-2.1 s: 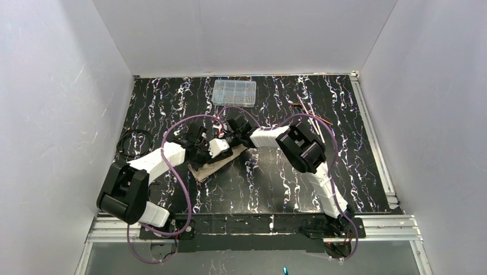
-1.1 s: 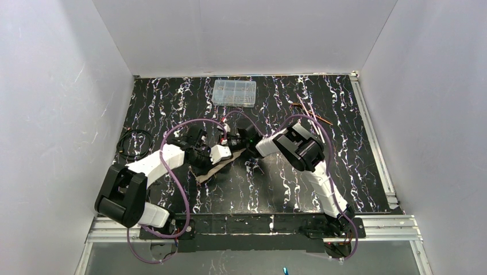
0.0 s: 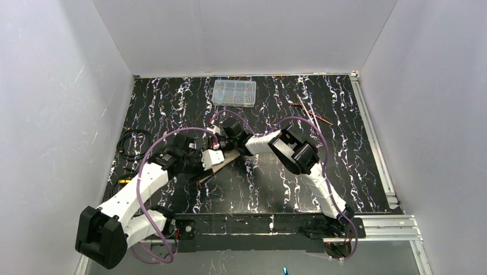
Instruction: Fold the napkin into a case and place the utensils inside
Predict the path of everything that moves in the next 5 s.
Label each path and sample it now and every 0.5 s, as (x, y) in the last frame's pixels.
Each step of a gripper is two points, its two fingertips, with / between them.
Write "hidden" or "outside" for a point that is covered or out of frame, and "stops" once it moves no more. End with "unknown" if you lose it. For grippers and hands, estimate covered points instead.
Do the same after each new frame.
beige cloth napkin: (218, 163) (218, 163) (218, 163) (219, 163) (221, 161) (226, 159) (240, 162) (247, 174) (243, 168) stops
left gripper: (199, 180)/(196, 176) (199, 184)/(196, 180) (199, 185)/(196, 181) (201, 183)/(199, 179) (203, 180)/(201, 176) (206, 174)/(206, 171) (218, 169)/(221, 168) (230, 177)/(233, 176) (219, 168)/(221, 167) (213, 164)/(216, 162) (214, 170)/(217, 168)
right gripper: (208, 153)/(210, 157) (206, 156)/(208, 159) (205, 156)/(207, 159) (207, 154)/(209, 157) (210, 153)/(212, 156) (215, 147)/(217, 150) (231, 130)/(235, 132) (254, 143)/(258, 145) (256, 143)/(259, 144) (226, 162)/(228, 164) (228, 155)/(231, 157)

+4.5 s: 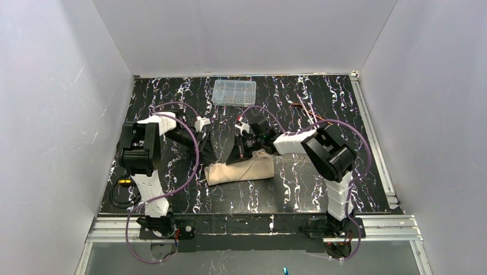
left gripper: (213, 164)/(216, 162) (214, 170)/(217, 168) (214, 174)/(217, 173) (210, 175)/(213, 174) (209, 171)/(213, 170) (213, 166)/(216, 165) (224, 172)/(227, 170) (222, 173)/(226, 171) (222, 173)/(225, 172) (220, 166)/(223, 164) (217, 152)/(220, 151)
right gripper: (226, 163)/(228, 165) (228, 156)/(230, 158) (233, 152)/(235, 154) (248, 156)/(251, 158) (254, 154)/(257, 155) (255, 153)/(258, 155) (256, 154)/(259, 155) (255, 147)/(258, 149) (252, 150)/(255, 151) (266, 130)/(271, 132) (290, 92)/(297, 94)

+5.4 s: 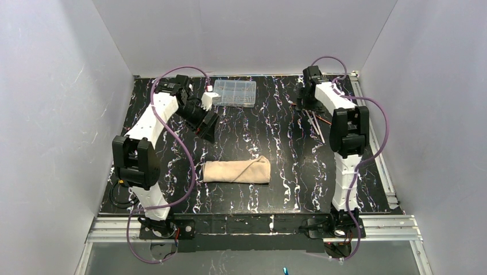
white chopstick: (309, 115) (309, 115) (309, 117) (306, 117) (295, 115) (259, 97) (238, 84) (233, 80) (228, 87) (231, 104) (235, 125)
white chopstick: (317, 123) (317, 123) (313, 125) (305, 124) (294, 123) (258, 108) (237, 99) (232, 98) (226, 106) (227, 118) (228, 133)
left gripper: (211, 143)/(214, 141) (200, 138)/(203, 136) (199, 137)/(202, 136) (200, 139)/(203, 137) (207, 139)/(210, 138) (221, 140)/(223, 139) (227, 143)/(229, 139) (226, 143)/(229, 133) (229, 133)/(231, 126) (219, 145)/(222, 142) (207, 161)/(209, 159)
right gripper: (299, 107)/(308, 109) (301, 111)/(310, 111) (305, 114)/(310, 113) (303, 117)/(307, 118) (293, 116)/(296, 117) (256, 99)/(257, 102) (234, 89)/(235, 92) (227, 86)/(228, 89) (221, 96)/(222, 98) (233, 106)/(235, 109) (249, 118)/(251, 123)

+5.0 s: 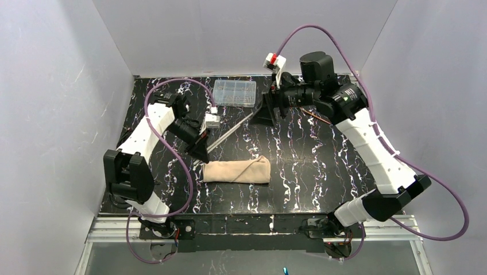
white chopstick: (235, 127) (235, 142) (235, 156) (236, 160) (248, 161) (275, 157) (277, 155) (277, 163) (275, 175) (273, 177) (269, 173)
white chopstick: (228, 134) (229, 146) (230, 158) (231, 164) (240, 173) (267, 174) (267, 184) (268, 188) stops
left gripper: (206, 163)/(208, 160) (204, 168)/(207, 164) (201, 173)/(205, 169) (201, 175)/(205, 170) (202, 179)/(205, 175) (204, 177)/(207, 175) stops
right gripper: (250, 119)/(253, 124) (242, 139)/(245, 143) (235, 159)/(237, 161) (240, 164)/(242, 166) (258, 166)/(259, 169) (279, 160)/(279, 163) (280, 159)/(280, 162) (281, 166)/(281, 169) (281, 177)/(281, 180) (277, 179)/(277, 182) (270, 175)/(270, 178)

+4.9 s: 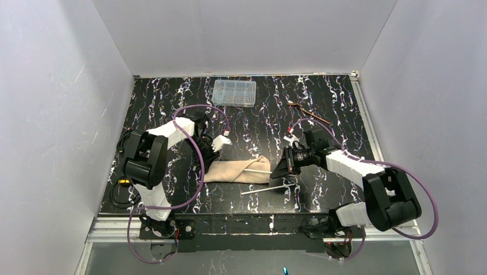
white chopstick: (270, 172) (258, 175) (251, 173) (245, 171) (245, 172) (245, 172) (243, 172) (243, 172) hidden hidden hidden
white chopstick: (268, 188) (268, 188) (268, 188) (268, 188) (268, 188) (268, 188) (268, 188) (268, 188) (268, 189) (268, 191) (255, 180)
left gripper: (205, 173)/(208, 171) (205, 173)/(208, 171) (205, 173)/(208, 171) (205, 173)/(208, 171) (205, 173)/(208, 171) (205, 173)/(208, 171) (203, 170)/(206, 169) (201, 166)/(204, 164) (198, 162)/(201, 159) (191, 155)/(195, 153) (195, 151)/(198, 147)
right gripper: (271, 175)/(271, 178) (260, 176)/(260, 179) (252, 174)/(252, 177) (247, 169)/(248, 172) (253, 164)/(255, 168) (273, 167)/(275, 172) (255, 186)/(260, 194) (251, 187)/(256, 194) (244, 191)/(246, 199) (242, 193)/(243, 198) (232, 173)/(233, 176)

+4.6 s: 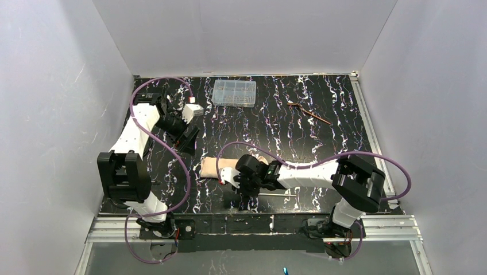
white chopstick: (269, 194) (250, 174) (231, 154) (211, 134) (202, 133) (201, 129) (203, 124) (206, 122) (232, 136) (274, 165) (277, 182)
left gripper: (190, 155)/(195, 153) (197, 150)/(200, 144) (204, 144)/(204, 136) (211, 139)/(209, 128) (211, 124)/(211, 120) (211, 119)/(211, 117) (211, 114)/(211, 112) (211, 111)/(210, 108) (209, 126)/(206, 121) (204, 153)/(208, 151) (207, 163)/(211, 162)
right gripper: (242, 194)/(243, 198) (229, 165)/(229, 168) (215, 136)/(216, 139) (202, 107)/(203, 110) (202, 105)/(202, 108) (215, 107)/(213, 113) (216, 119)/(214, 125) (207, 136)/(207, 139) (238, 144)/(239, 148) (275, 165)/(274, 168) (272, 179)/(272, 183)

